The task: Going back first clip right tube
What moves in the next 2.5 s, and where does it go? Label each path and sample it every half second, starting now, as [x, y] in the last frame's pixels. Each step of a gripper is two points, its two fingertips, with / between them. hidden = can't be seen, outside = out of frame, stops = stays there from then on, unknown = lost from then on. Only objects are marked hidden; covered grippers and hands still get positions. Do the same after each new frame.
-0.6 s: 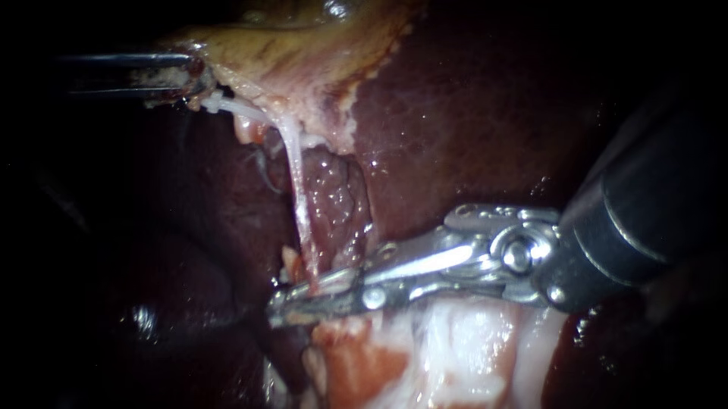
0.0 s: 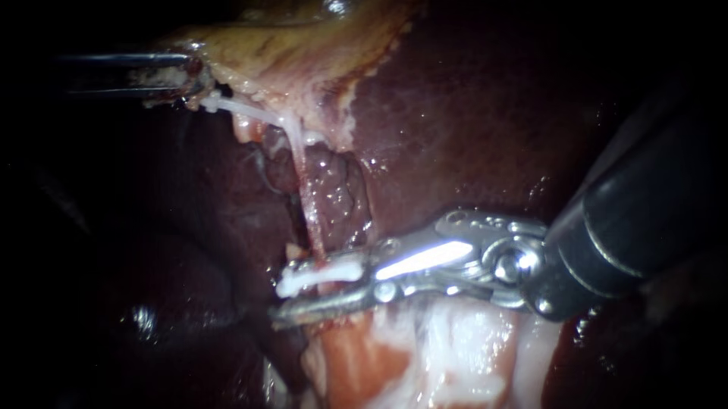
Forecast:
white surgical clip: [320, 276] [318, 262] [324, 268] [328, 272] [332, 275] [336, 278]
yellowish gallbladder: [307, 52] [307, 52] [307, 52] [315, 57] [322, 61] [330, 66]
left gripper: [202, 62]/[204, 86] [202, 62]/[204, 86] [204, 62]/[205, 86] [213, 69]/[214, 94] [223, 76]/[223, 101] [233, 83]/[232, 108]
right gripper: [280, 274]/[273, 322] [291, 241]/[278, 303] [333, 218]/[321, 289] [370, 208]/[360, 280] [406, 198]/[400, 271] [442, 187]/[439, 262]

